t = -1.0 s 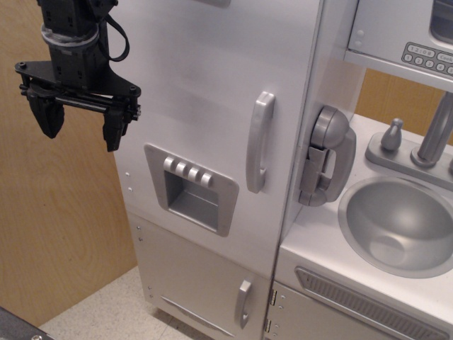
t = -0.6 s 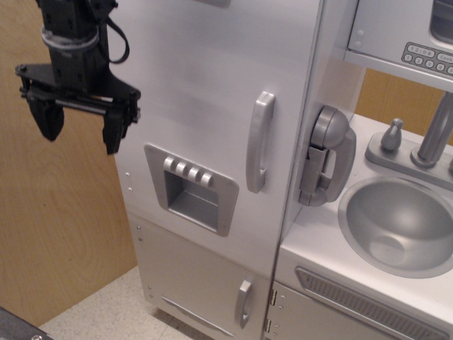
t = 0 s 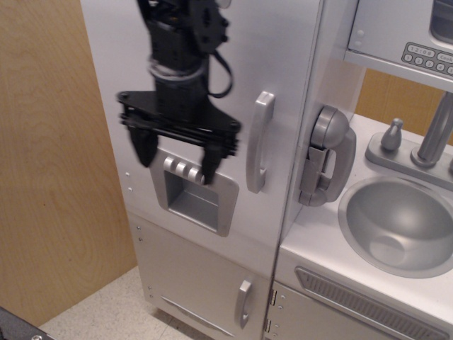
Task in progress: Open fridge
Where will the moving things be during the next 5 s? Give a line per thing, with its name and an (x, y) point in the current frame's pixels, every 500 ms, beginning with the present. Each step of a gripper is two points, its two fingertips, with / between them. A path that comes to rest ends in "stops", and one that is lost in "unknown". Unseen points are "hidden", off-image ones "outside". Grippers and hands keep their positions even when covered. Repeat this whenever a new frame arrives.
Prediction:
silver toy fridge door with dispenser: (202, 115) (202, 115) (202, 115) (200, 118) (182, 130) (168, 137) (165, 139) (165, 139) (165, 139) (137, 148) (62, 174)
black robot gripper: (147, 166)/(207, 184) (204, 156)/(262, 174) (224, 137)/(277, 156) (231, 150)/(254, 161) (186, 178)/(204, 186) (147, 210)/(200, 236) (197, 254)/(258, 290) (263, 218)/(325, 248) (247, 174)/(304, 200) (185, 187)/(243, 218) (87, 195)/(142, 227)

